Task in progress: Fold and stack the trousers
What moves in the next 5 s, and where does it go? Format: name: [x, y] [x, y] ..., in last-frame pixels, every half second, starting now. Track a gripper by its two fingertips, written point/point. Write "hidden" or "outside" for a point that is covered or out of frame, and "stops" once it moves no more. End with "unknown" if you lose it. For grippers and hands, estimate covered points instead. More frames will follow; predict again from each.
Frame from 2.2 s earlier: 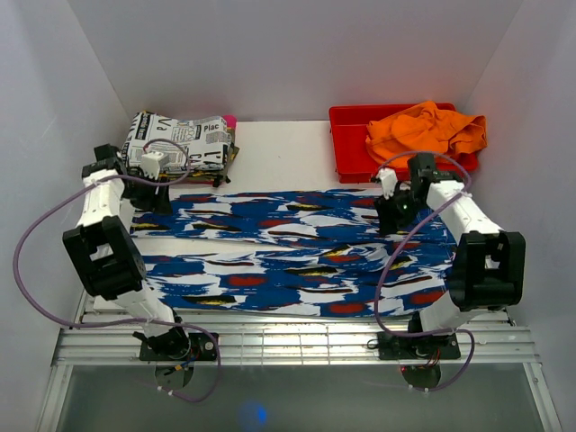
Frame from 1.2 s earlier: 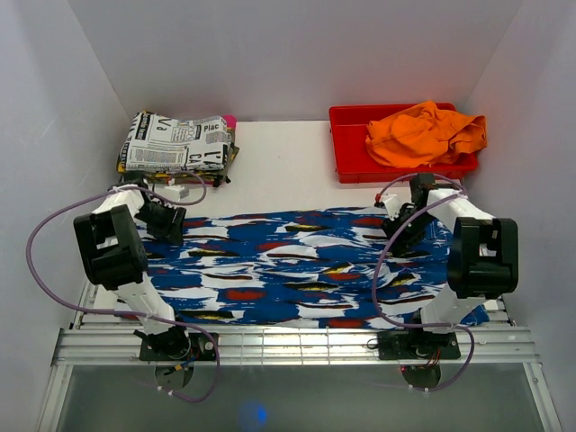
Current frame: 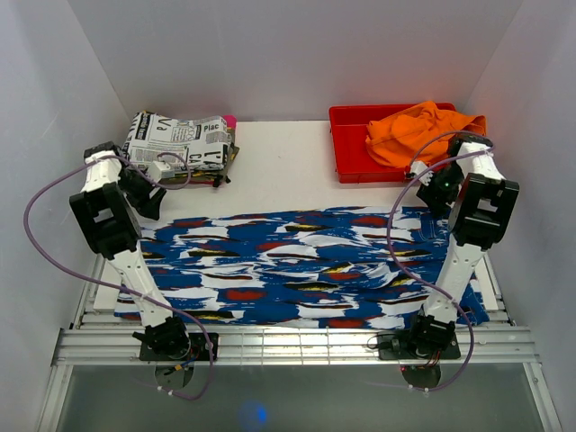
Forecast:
blue patterned trousers: [304, 268] [304, 266] [303, 253] [302, 255] [303, 270] [303, 264] [301, 247] [295, 242] [291, 242] [291, 248] [290, 253]
robot's left gripper: [151, 205]/[160, 218] [145, 222]/[148, 228] [147, 196]/[147, 196] [128, 201]/[128, 201] [139, 298]/[139, 298] [140, 297]/[140, 297] [139, 242]/[139, 242] [121, 191]/[121, 191] [121, 273]/[121, 273] [118, 259]/[118, 259] [108, 260]/[116, 265]
robot's right gripper: [435, 218]/[440, 207] [441, 214]/[441, 214] [445, 178]/[445, 178] [460, 181]/[460, 181] [466, 267]/[466, 267] [463, 270]/[463, 270] [453, 248]/[453, 248] [455, 208]/[455, 208] [451, 283]/[451, 283] [452, 264]/[452, 264] [457, 283]/[461, 267]

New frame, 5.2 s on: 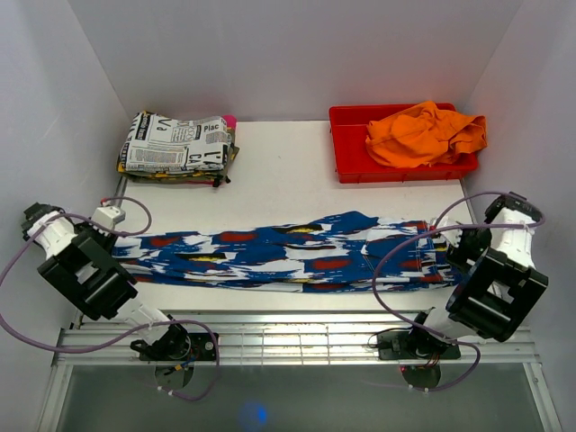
robot's left gripper: [100, 253]/[111, 261] [162, 239]/[171, 250] [192, 287]/[195, 289] [200, 201]/[213, 218] [294, 185]/[306, 197] [335, 213]/[345, 218] [348, 216]/[355, 220] [351, 223]/[353, 225] [300, 155]/[317, 166] [280, 176]/[294, 181] [312, 226]/[323, 229]
robot's right gripper: [464, 276]/[470, 255] [406, 252]/[407, 236] [370, 288]/[370, 285] [380, 226]/[388, 211] [420, 220]/[433, 214] [396, 209]/[407, 203] [392, 220]/[402, 216] [388, 208]/[398, 203] [357, 217]/[364, 212] [361, 217]/[361, 217] [367, 258]/[367, 258]

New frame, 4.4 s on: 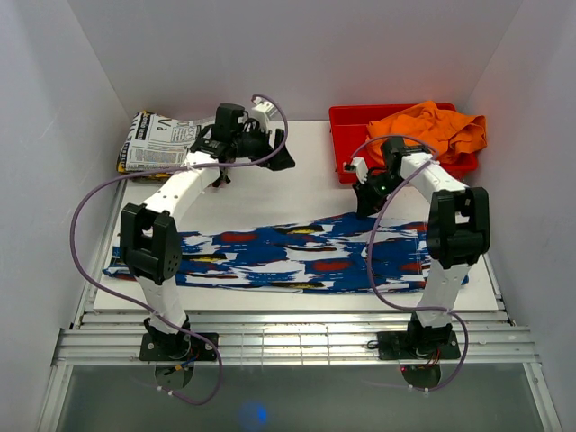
robot's left gripper: [279, 157]/[295, 164] [298, 214]/[309, 216] [330, 228]/[339, 231] [342, 243]/[353, 243] [346, 238]/[357, 238] [360, 219]/[371, 219] [356, 229]/[363, 229] [367, 199]/[367, 199] [320, 172]/[338, 176] [152, 154]/[173, 151] [148, 250]/[159, 248]
robot's right gripper: [358, 217]/[358, 217] [366, 253]/[366, 253] [365, 254]/[365, 254] [364, 247]/[369, 238] [379, 276]/[380, 274] [380, 277]/[380, 274] [380, 277]/[380, 275] [380, 277]/[380, 277] [384, 285]/[385, 273] [360, 263]/[362, 247] [365, 288]/[365, 277]

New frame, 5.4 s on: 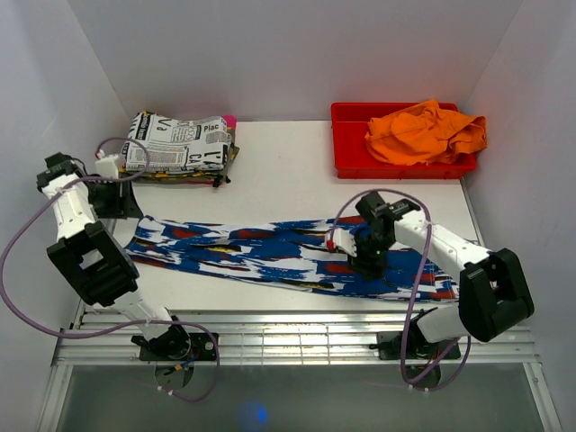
robot's left gripper: [129, 217]/[144, 216] [132, 210]/[143, 207] [148, 209]/[158, 207] [150, 218]/[159, 216] [146, 218]/[161, 216] [148, 220]/[154, 220] [142, 216]/[142, 216] [131, 212]/[141, 211] [112, 219]/[127, 214] [123, 253]/[139, 240] [132, 257]/[147, 242]
robot's right gripper: [366, 281]/[365, 268] [319, 231]/[321, 221] [321, 239]/[323, 230] [323, 243]/[325, 234] [324, 244]/[326, 234] [324, 244]/[326, 234] [324, 246]/[326, 235] [323, 247]/[326, 234] [303, 263]/[302, 251] [303, 279]/[303, 272] [303, 280]/[303, 273]

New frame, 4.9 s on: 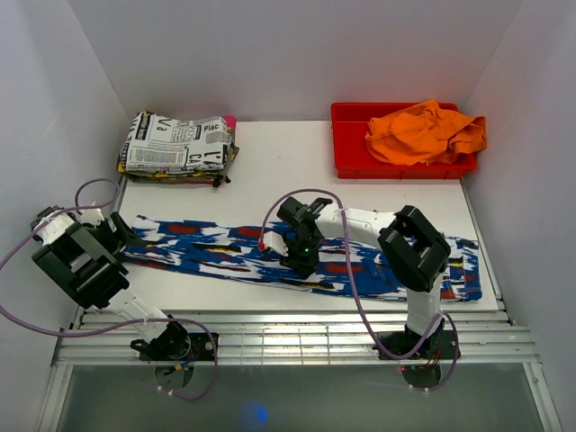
robot's left gripper: [131, 258]/[146, 243] [132, 258]/[146, 242] [132, 259]/[147, 243] [132, 260]/[147, 243] [132, 260]/[147, 244] [131, 262]/[146, 244] [131, 262]/[146, 245] [92, 223]/[114, 214] [162, 245]/[172, 239] [139, 250]/[149, 243] [166, 203]/[181, 205]
robot's right gripper: [303, 278]/[303, 273] [303, 280]/[303, 273] [299, 283]/[299, 275] [284, 284]/[284, 275] [283, 281]/[283, 281] [285, 280]/[285, 280] [289, 285]/[289, 285] [291, 296]/[291, 270] [341, 277]/[350, 256] [370, 269]/[380, 253] [365, 218]/[375, 210]

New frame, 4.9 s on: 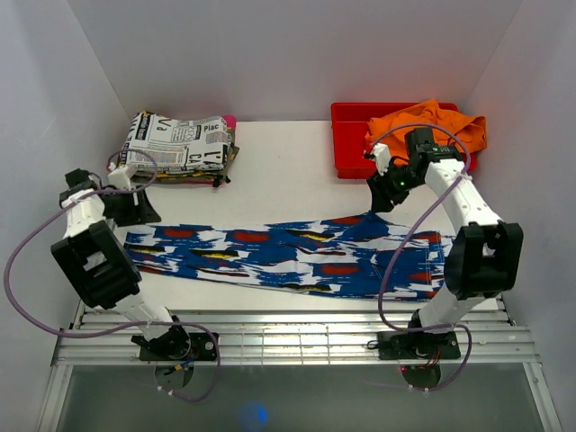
robot's left gripper: [146, 221]/[161, 219] [206, 204]/[218, 209] [280, 207]/[291, 216] [292, 223]/[292, 223] [269, 209]/[276, 213] [293, 225]/[299, 230] [284, 227]/[284, 227] [249, 203]/[266, 211] [119, 219]/[145, 214] [110, 258]/[130, 250] [124, 259]/[128, 258]
robot's right gripper: [371, 212]/[380, 203] [366, 222]/[371, 219] [385, 226]/[400, 217] [425, 267]/[438, 261] [432, 259]/[444, 253] [432, 259]/[443, 253] [429, 257]/[439, 252] [421, 235]/[441, 223] [449, 254]/[475, 252] [454, 264]/[465, 265] [454, 265]/[464, 265]

